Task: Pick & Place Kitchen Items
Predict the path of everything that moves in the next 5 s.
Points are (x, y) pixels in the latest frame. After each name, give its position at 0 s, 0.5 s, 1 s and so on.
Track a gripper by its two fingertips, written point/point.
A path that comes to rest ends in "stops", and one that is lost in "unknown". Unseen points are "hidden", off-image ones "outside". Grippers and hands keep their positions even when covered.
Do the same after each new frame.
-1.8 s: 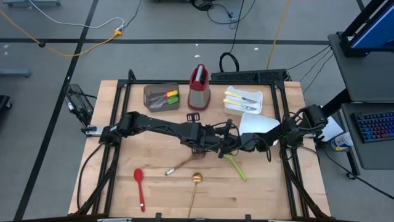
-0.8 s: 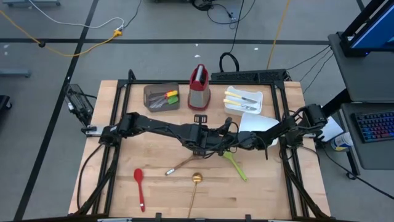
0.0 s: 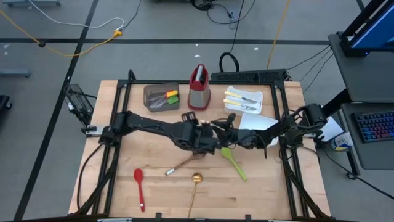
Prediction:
knife with pale yellow handle: (216, 125) (219, 111) (235, 99) (238, 98) (240, 98) (244, 97) stops
robot's left gripper: (195, 123)/(198, 131) (187, 119)/(191, 127) (184, 118)/(189, 126) (184, 118)/(189, 126) (184, 118)/(189, 126) (184, 119)/(189, 126) (184, 119)/(188, 127) (182, 121)/(186, 129) (177, 127)/(182, 136) (170, 127)/(175, 136) (154, 133)/(161, 139)
robot's right gripper: (210, 124)/(211, 122) (212, 109)/(213, 107) (226, 97)/(228, 94) (230, 94)/(231, 91) (231, 95)/(233, 93) (230, 96)/(234, 92) (224, 100)/(227, 95) (219, 112)/(222, 103) (216, 120)/(217, 110) (215, 128)/(216, 118) (215, 130)/(215, 120)

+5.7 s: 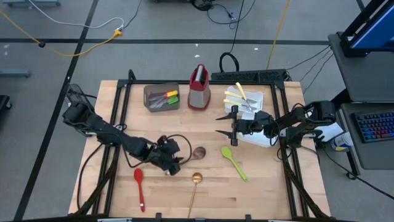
brown wooden spoon: (187, 162) (188, 162) (189, 163) (190, 163) (190, 163) (192, 161) (198, 150) (204, 139) stops
robot's left gripper: (180, 151)/(184, 158) (180, 153)/(183, 160) (181, 156)/(184, 164) (185, 158)/(187, 166) (183, 162)/(185, 169) (182, 162)/(182, 163) (193, 152)/(194, 153) (201, 139)/(201, 141) stops
robot's right gripper: (215, 130)/(215, 120) (215, 130)/(215, 120) (215, 130)/(216, 120) (215, 130)/(216, 120) (215, 130)/(215, 120) (207, 148)/(204, 138) (205, 148)/(203, 138) (206, 142)/(205, 132) (201, 141)/(202, 131) (201, 139)/(201, 134) (202, 138)/(202, 136)

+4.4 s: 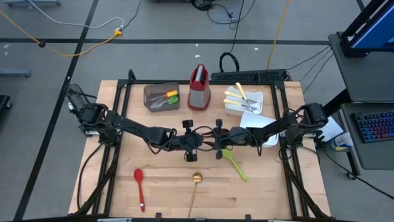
brown wooden spoon: (206, 137) (206, 137) (207, 137) (215, 134) (227, 127) (238, 123) (246, 121) (248, 121) (252, 125) (255, 128) (255, 128)
robot's left gripper: (203, 137)/(203, 139) (203, 137)/(203, 139) (203, 139)/(203, 140) (203, 133)/(204, 138) (202, 134)/(204, 143) (202, 134)/(204, 143) (202, 134)/(204, 143) (202, 134)/(204, 143) (202, 134)/(204, 143) (202, 134)/(204, 143) (197, 145)/(200, 152)
robot's right gripper: (201, 141)/(201, 135) (202, 138)/(202, 135) (203, 138)/(203, 136) (207, 136)/(207, 134) (221, 128)/(221, 127) (240, 122)/(241, 120) (242, 121)/(243, 120) (246, 121)/(247, 119) (244, 123)/(247, 119) (239, 121)/(242, 115) (230, 133)/(232, 126)

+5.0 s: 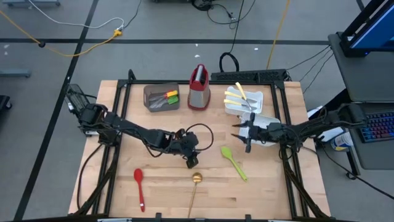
red spoon: (140, 189) (140, 189) (140, 189) (140, 189) (140, 189) (147, 182) (156, 173) (168, 165) (184, 160) (184, 165) (187, 163)
robot's left gripper: (197, 145)/(200, 152) (179, 168)/(184, 174) (149, 179)/(157, 182) (133, 191)/(141, 192) (135, 191)/(144, 192) (140, 189)/(141, 189) (149, 183)/(149, 184) (168, 167)/(168, 167) (184, 162)/(185, 162) (183, 168)/(183, 169) (186, 164)/(186, 165)
robot's right gripper: (230, 133)/(232, 126) (228, 143)/(228, 133) (226, 142)/(226, 132) (209, 133)/(210, 123) (206, 124)/(208, 114) (206, 124)/(208, 114) (206, 123)/(208, 114) (209, 141)/(207, 132) (208, 155)/(204, 147) (198, 158)/(194, 149) (198, 163)/(194, 155)

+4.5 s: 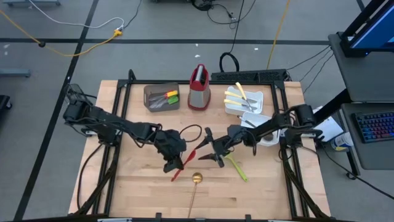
red spoon: (184, 165) (187, 163) (190, 161) (191, 160) (192, 157) (196, 153) (202, 148) (206, 144) (207, 142) (207, 142) (208, 137)
robot's left gripper: (183, 168)/(183, 169) (186, 164)/(186, 165) (190, 163)/(189, 164) (190, 162)/(190, 163) (190, 159)/(190, 160) (192, 153)/(192, 158) (188, 152)/(188, 157) (191, 149)/(192, 155) (197, 146)/(197, 153) (197, 147)/(197, 148) (199, 140)/(199, 142)
robot's right gripper: (198, 158)/(194, 149) (198, 163)/(194, 155) (197, 160)/(196, 157) (197, 159)/(196, 158) (198, 157)/(197, 155) (196, 151)/(196, 150) (201, 148)/(200, 147) (213, 144)/(213, 143) (213, 142)/(213, 140) (213, 142)/(213, 140) (213, 134)/(213, 131)

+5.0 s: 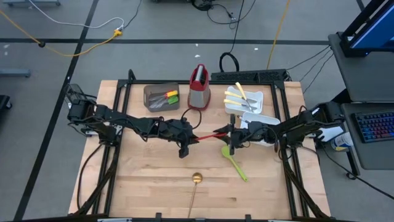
red spoon: (208, 137) (212, 130) (216, 123) (220, 116) (219, 120) (217, 124) (216, 127) (217, 124) (219, 124) (227, 125) (243, 128)
robot's left gripper: (199, 140)/(199, 142) (201, 138)/(201, 140) (208, 127)/(209, 129) (210, 117)/(210, 119) (199, 117)/(199, 118) (202, 120)/(201, 120) (205, 119)/(205, 120) (205, 119)/(205, 119) (206, 118)/(205, 121) (203, 119)/(203, 124) (202, 119)/(202, 124)
robot's right gripper: (213, 134)/(213, 131) (228, 134)/(230, 126) (237, 137)/(237, 129) (217, 148)/(216, 140) (219, 144)/(220, 138) (209, 128)/(211, 119) (209, 126)/(210, 119) (209, 123)/(209, 121) (210, 123)/(211, 121) (221, 124)/(222, 123) (239, 130)/(239, 129)

